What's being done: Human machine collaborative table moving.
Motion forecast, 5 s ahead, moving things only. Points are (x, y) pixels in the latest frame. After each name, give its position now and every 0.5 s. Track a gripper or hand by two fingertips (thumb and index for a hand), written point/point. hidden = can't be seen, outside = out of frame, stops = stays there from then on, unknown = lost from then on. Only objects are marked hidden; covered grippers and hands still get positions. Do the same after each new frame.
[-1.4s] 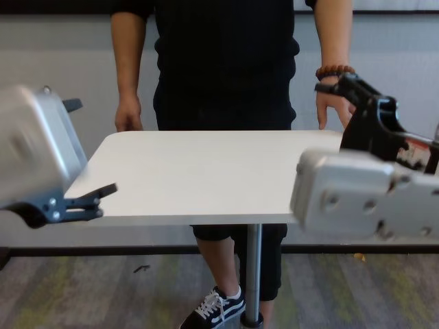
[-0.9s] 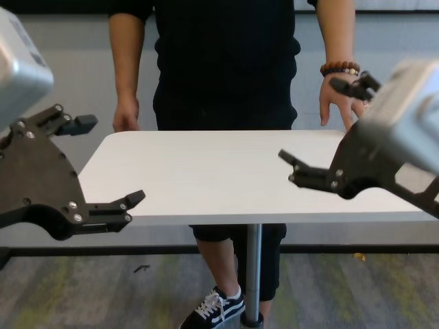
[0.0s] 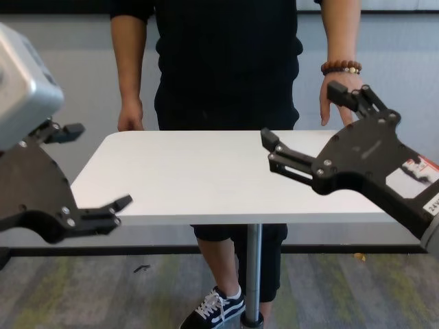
right gripper: (329, 87)/(263, 132) (322, 90)/(258, 139) (322, 90)/(258, 139) (322, 90)/(258, 139) (322, 90)/(258, 139) (322, 90)/(258, 139) (322, 90)/(258, 139) (322, 90)/(258, 139) (322, 90)/(258, 139) (322, 90)/(258, 139) (345, 100)/(284, 146)
hand on the left: (141, 136)/(128, 141) (139, 136)/(127, 141) (141, 137)/(129, 142) (139, 138)/(127, 143) (137, 140)/(124, 145) (134, 142)/(120, 147) (138, 143)/(124, 148) (139, 142)/(125, 147) (140, 140)/(127, 145) (142, 138)/(128, 144) (143, 137)/(129, 142)
hand on the right: (324, 125)/(350, 131) (325, 126)/(351, 131) (325, 127)/(351, 132) (326, 127)/(352, 132) (333, 128)/(358, 133) (339, 128)/(364, 135) (340, 132)/(366, 136) stops

